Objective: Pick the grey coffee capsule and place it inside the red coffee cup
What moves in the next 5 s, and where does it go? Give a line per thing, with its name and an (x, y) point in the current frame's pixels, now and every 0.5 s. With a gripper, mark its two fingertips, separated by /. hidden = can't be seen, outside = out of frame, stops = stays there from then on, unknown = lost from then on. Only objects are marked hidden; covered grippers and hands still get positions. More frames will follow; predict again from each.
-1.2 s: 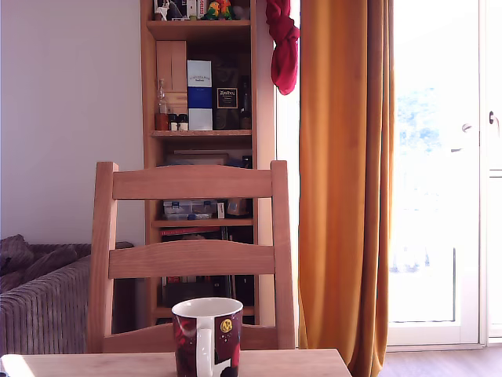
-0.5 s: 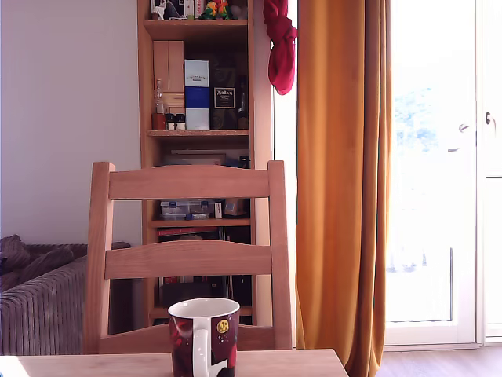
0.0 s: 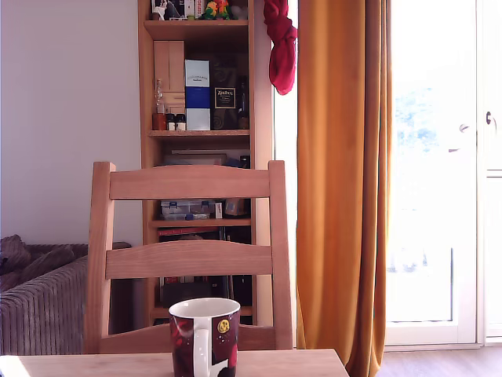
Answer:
grey coffee capsule: hidden hidden hidden hidden hidden hidden hidden (105, 290) (166, 265) (182, 269) hidden
gripper: outside outside outside/(4, 330) outside/(23, 375) outside outside outside (97, 295)/(121, 282) (164, 270)/(186, 256) (180, 275)/(203, 263) (181, 281)/(212, 267)

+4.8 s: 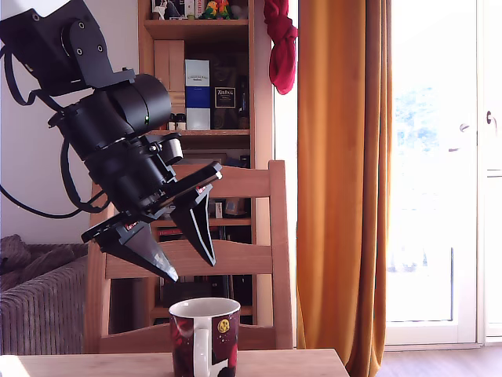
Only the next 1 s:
gripper: (179, 283)/(214, 267) (158, 281)/(173, 278) (92, 190)/(92, 190)

